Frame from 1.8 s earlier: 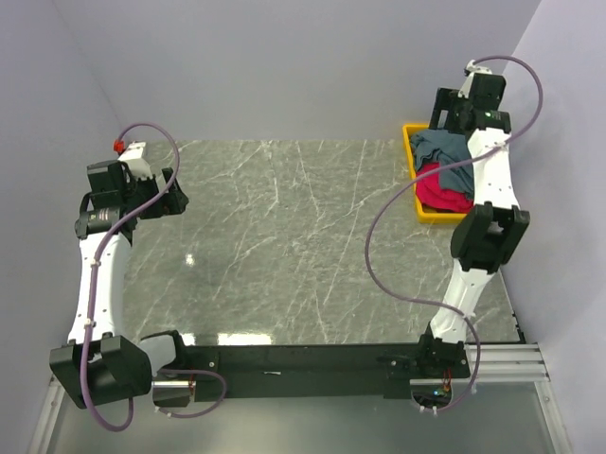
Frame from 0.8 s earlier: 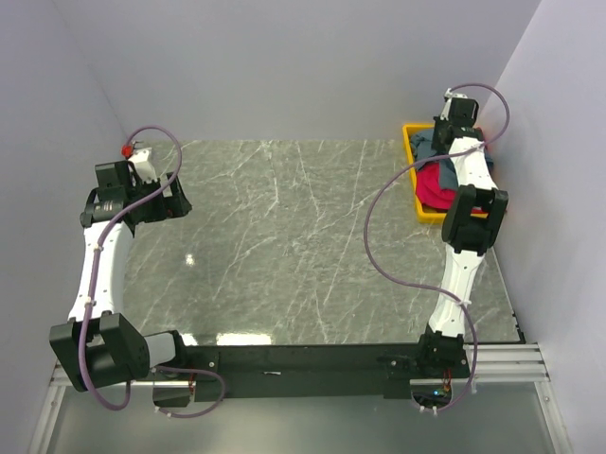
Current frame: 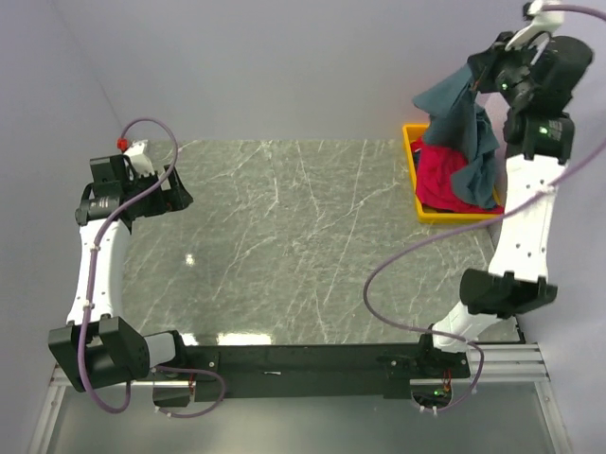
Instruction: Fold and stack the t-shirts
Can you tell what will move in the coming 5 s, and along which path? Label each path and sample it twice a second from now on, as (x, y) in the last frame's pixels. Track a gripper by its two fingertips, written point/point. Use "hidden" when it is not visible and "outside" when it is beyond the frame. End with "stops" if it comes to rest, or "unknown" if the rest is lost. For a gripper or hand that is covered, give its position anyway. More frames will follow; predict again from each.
blue-gray t-shirt: (463, 131) (413, 156) (346, 249) (310, 301) (310, 301) (314, 296) (318, 291) (324, 265) (318, 228) (293, 163) (282, 150)
robot's left gripper: (162, 204)/(191, 199) (160, 200)/(190, 194) (161, 195)/(191, 193) (213, 231)/(234, 246) (251, 216)/(268, 226) (267, 231)/(269, 232) (257, 221)/(276, 229) (258, 223)/(258, 223) (221, 177)/(221, 177) (191, 117)/(191, 117) (170, 110)/(170, 110)
robot's right gripper: (471, 56)/(471, 56) (480, 0)/(480, 0) (362, 71)/(379, 60) (366, 212)/(381, 212) (353, 274)/(368, 269) (354, 294)/(355, 294) (363, 267)/(363, 267) (379, 248)/(379, 248) (385, 184)/(385, 184) (393, 109)/(393, 109) (394, 87)/(394, 87)

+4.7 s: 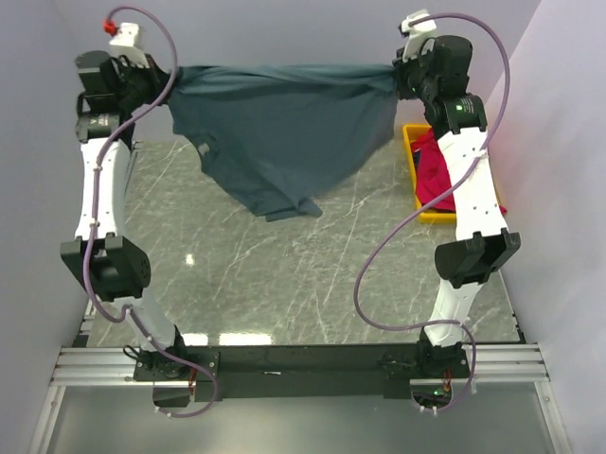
blue-gray t-shirt: (279, 127) (284, 170) (279, 186) (272, 132) (266, 72) (280, 170) (287, 213) (290, 220) (290, 220) (288, 222) (286, 225)
robot's left gripper: (175, 79)/(175, 79) (183, 178)/(183, 178) (171, 155)/(171, 155) (163, 70)/(163, 70) (132, 20)/(132, 20) (190, 180)/(190, 180) (194, 270)/(197, 282) (198, 243)/(207, 261) (206, 242)/(221, 248) (213, 250)/(220, 251) (228, 280)/(228, 281)
robot's right gripper: (397, 73)/(397, 73) (389, 147)/(389, 147) (404, 128)/(404, 128) (387, 70)/(387, 70) (404, 18)/(404, 18) (368, 157)/(368, 157) (386, 267)/(389, 253) (371, 246)/(377, 236) (359, 237)/(368, 233) (359, 235)/(368, 232) (363, 234)/(372, 231)

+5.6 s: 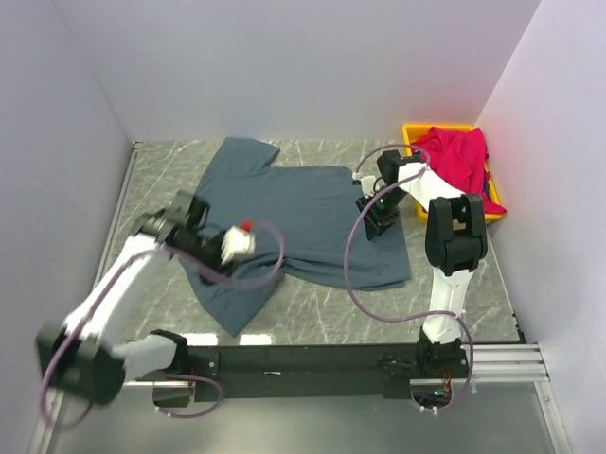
robot's left gripper: (233, 265)/(233, 282) (263, 256)/(268, 271) (272, 278)/(272, 279) (282, 326)/(280, 330) (267, 257)/(267, 275) (270, 269)/(268, 280) (288, 324)/(284, 332) (271, 290)/(271, 295) (244, 323)/(243, 326) (257, 308)/(256, 316) (206, 252)/(211, 255)

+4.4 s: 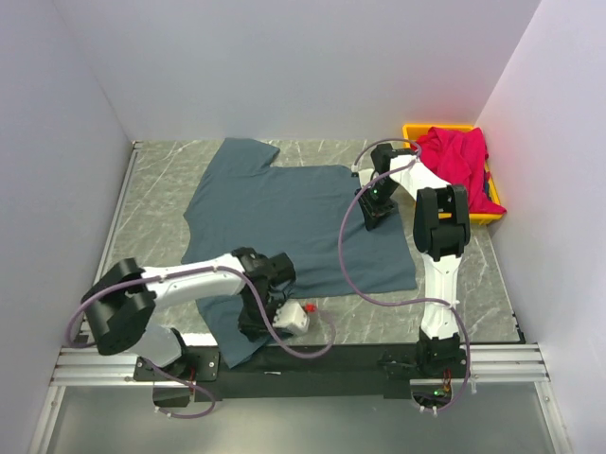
blue-gray t-shirt: (285, 240) (285, 240) (282, 236) (277, 229) (277, 229) (278, 231) (280, 234) (281, 237) (282, 242) stops
robot's left gripper: (256, 335)/(254, 340) (214, 253)/(218, 257) (193, 240)/(198, 241) (184, 223)/(195, 226) (193, 274)/(198, 278) (186, 292)/(189, 295) (186, 233)/(194, 240) (193, 233)/(202, 237) (186, 240)/(199, 245) (192, 172)/(208, 174) (196, 190)/(211, 192)
robot's right gripper: (368, 229)/(374, 227) (375, 230)/(381, 228) (374, 222)/(379, 220) (370, 217)/(382, 212) (382, 256)/(385, 254) (392, 274)/(395, 271) (376, 223)/(383, 218) (372, 238)/(379, 235) (371, 233)/(381, 229) (365, 180)/(380, 176) (359, 193)/(371, 191)

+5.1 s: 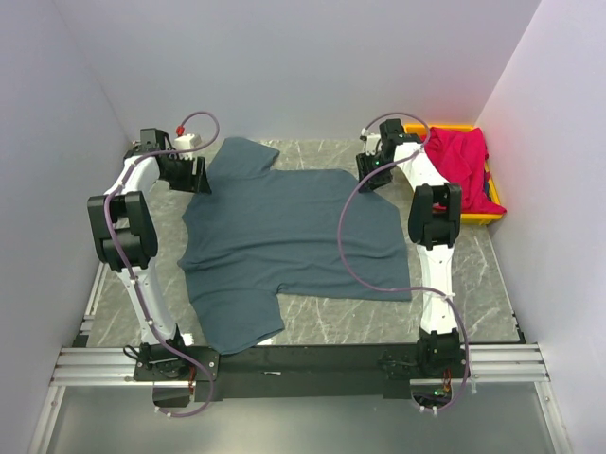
robot's left gripper: (196, 190)/(211, 192) (196, 192)/(211, 194) (198, 204)/(213, 206) (198, 204)/(213, 206) (198, 204)/(213, 206) (198, 204)/(213, 206) (198, 205)/(213, 206) (199, 204)/(213, 206) (199, 204)/(213, 206) (199, 204)/(213, 206) (197, 198)/(212, 200)
robot's right gripper: (359, 191)/(369, 190) (354, 196)/(354, 196) (309, 239)/(316, 233) (319, 202)/(326, 200) (319, 220)/(328, 217) (316, 220)/(331, 216) (319, 218)/(332, 215) (322, 217)/(331, 214) (327, 208)/(327, 208) (330, 205)/(330, 205) (379, 167)/(379, 167)

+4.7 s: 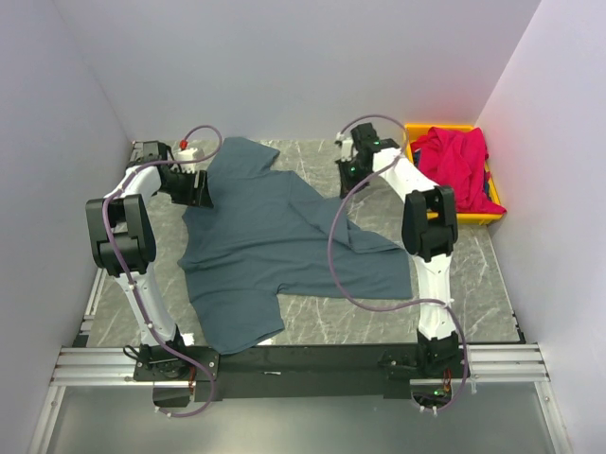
blue-gray t-shirt: (276, 247) (276, 246) (276, 246) (276, 246) (276, 246) (283, 243) (292, 239) stops
robot's left gripper: (199, 204)/(213, 206) (197, 197)/(212, 199) (198, 196)/(213, 198) (198, 196)/(213, 198) (198, 196)/(213, 198) (198, 196)/(213, 198) (198, 196)/(213, 198) (203, 177)/(217, 177) (206, 201)/(219, 201) (205, 197)/(218, 197) (197, 198)/(211, 197)
robot's right gripper: (342, 196)/(342, 196) (385, 154)/(386, 154) (347, 184)/(360, 180) (341, 203)/(354, 198) (351, 200)/(352, 200) (371, 182)/(371, 182) (389, 155)/(389, 155) (386, 156)/(396, 150) (371, 167)/(392, 156) (359, 195)/(377, 186) (361, 195)/(379, 185)

